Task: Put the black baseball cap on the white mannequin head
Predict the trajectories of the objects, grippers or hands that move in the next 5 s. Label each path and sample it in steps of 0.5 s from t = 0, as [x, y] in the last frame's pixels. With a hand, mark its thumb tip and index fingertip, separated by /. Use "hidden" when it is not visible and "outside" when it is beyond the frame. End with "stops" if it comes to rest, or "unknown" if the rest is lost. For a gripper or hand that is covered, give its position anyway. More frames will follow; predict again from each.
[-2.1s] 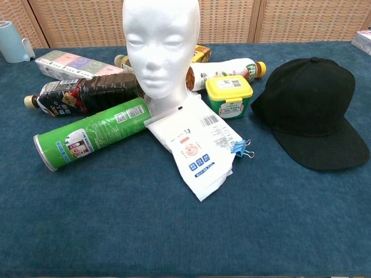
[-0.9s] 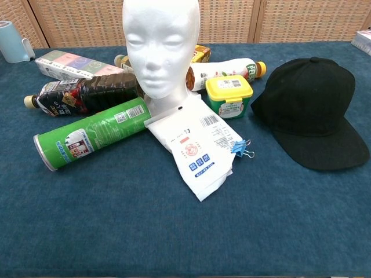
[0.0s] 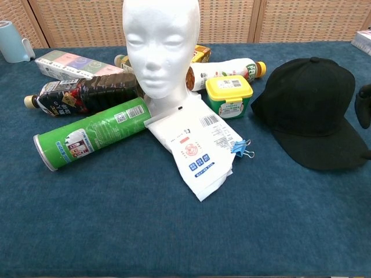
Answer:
black baseball cap: [311, 113] [311, 113] [311, 113] [310, 112] [308, 106] [295, 85] [286, 71] [284, 68] [283, 69] [285, 65] [295, 52]
five-fingered robot hand: [362, 155]/[366, 126] [346, 166]/[344, 140] [339, 171]/[335, 147] [337, 170]/[335, 147] [337, 162]/[333, 139] [328, 125]/[322, 101] [319, 98]/[312, 80] [313, 93]/[306, 82] [308, 94]/[303, 85] [306, 85]/[305, 69] [317, 49]/[319, 27]

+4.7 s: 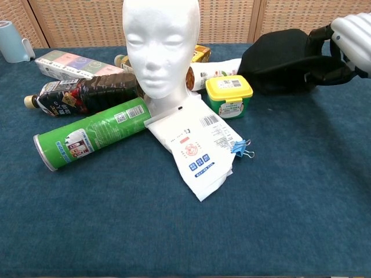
black baseball cap: [288, 62] [300, 45] [290, 0] [261, 0] hidden hidden [183, 0] [175, 0] [167, 0] [161, 0] [160, 0]
five-fingered robot hand: [307, 78]/[308, 58] [325, 30]/[326, 7] outside outside outside outside outside outside outside [167, 2]/[151, 0] [163, 19]/[146, 0]

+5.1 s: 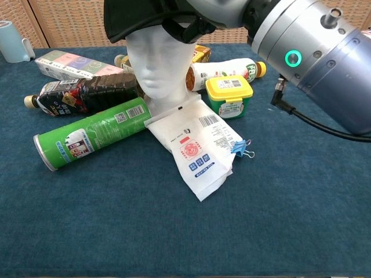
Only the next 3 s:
black baseball cap: [159, 0] [162, 7] [163, 9] stops
five-fingered robot hand: [163, 23]/[145, 0] [169, 41]/[141, 5] [181, 48]/[156, 3] [248, 52]/[231, 10] outside outside outside

